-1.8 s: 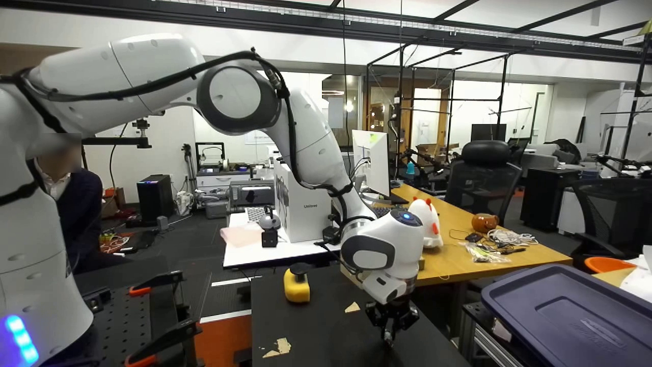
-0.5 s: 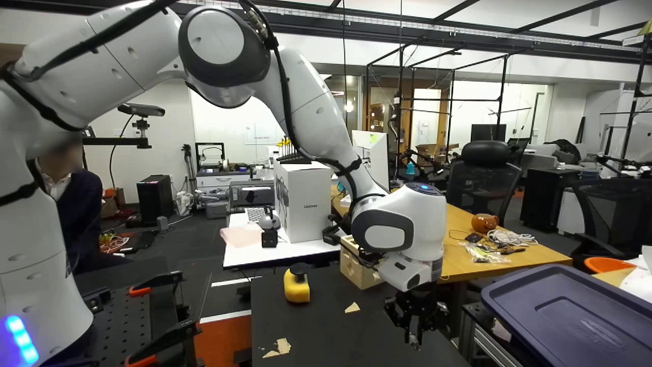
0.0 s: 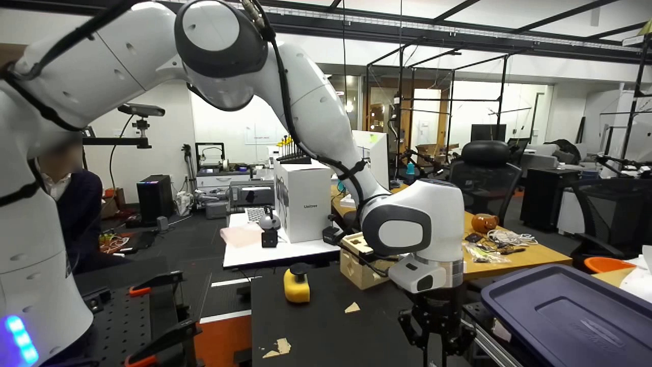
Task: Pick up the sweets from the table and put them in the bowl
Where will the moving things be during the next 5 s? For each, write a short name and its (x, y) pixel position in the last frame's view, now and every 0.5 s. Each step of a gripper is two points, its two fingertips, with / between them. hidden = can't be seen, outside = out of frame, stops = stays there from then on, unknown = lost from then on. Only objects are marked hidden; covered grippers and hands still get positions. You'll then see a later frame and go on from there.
gripper: (428, 365)/outside (409, 353)/(449, 362) (382, 328)/(421, 337) (361, 341)/(399, 354) (333, 357)/outside (317, 359)/outside (318, 356)/outside outside outside outside outside

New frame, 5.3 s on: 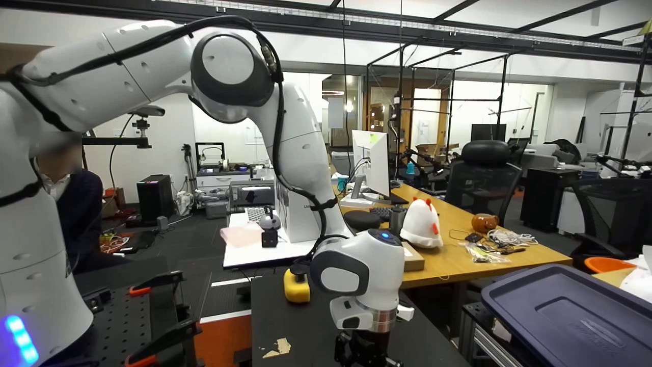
gripper: outside outside outside (396, 356)/(406, 360) outside (419, 363)/outside (386, 347)/(427, 364) (363, 356)/outside (348, 365)/outside outside outside

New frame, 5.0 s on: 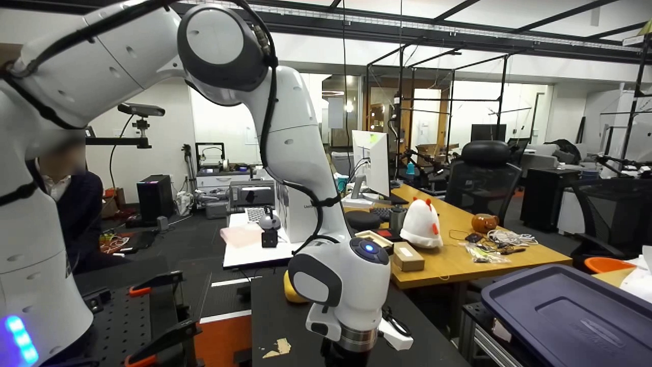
gripper: outside outside outside outside outside outside (382, 362)/outside (402, 357)/(412, 363) (440, 365)/outside (413, 344)/(452, 357) (390, 332)/(431, 346)

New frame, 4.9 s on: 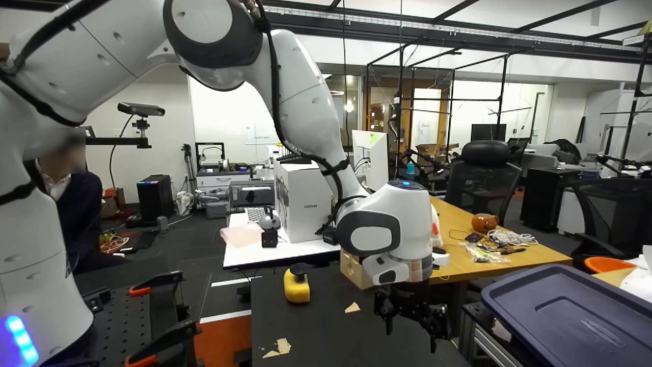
gripper: (393, 334)/(433, 348) (374, 336)/(414, 346) (371, 351)/(409, 357) (379, 354)/(415, 357) outside outside outside outside outside outside (404, 358)/(409, 358)

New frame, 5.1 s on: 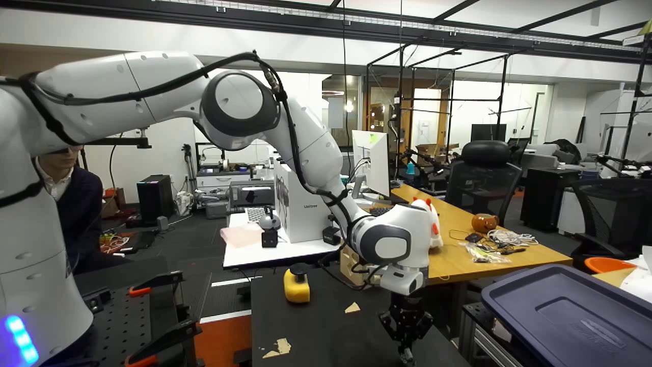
small silver-wrapped sweet: (409, 356) (414, 346) (431, 353) hidden hidden hidden hidden hidden hidden hidden hidden
gripper: (403, 353)/(408, 353) (408, 341)/(413, 340) (426, 351)/(432, 351) outside outside (396, 339)/(437, 341) (370, 318)/(402, 312) (334, 324)/(361, 310) (320, 303)/(338, 287) (332, 273)/(340, 261) (348, 255)/(346, 246)

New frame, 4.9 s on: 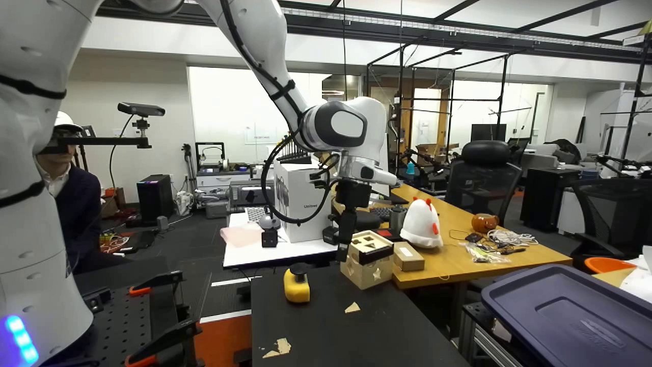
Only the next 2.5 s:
gripper: (343, 260)/(343, 251) (361, 243)/(352, 234) (372, 243)/(357, 229) (359, 227)/(346, 210) (340, 201)/(331, 187) (329, 182)/(324, 173)

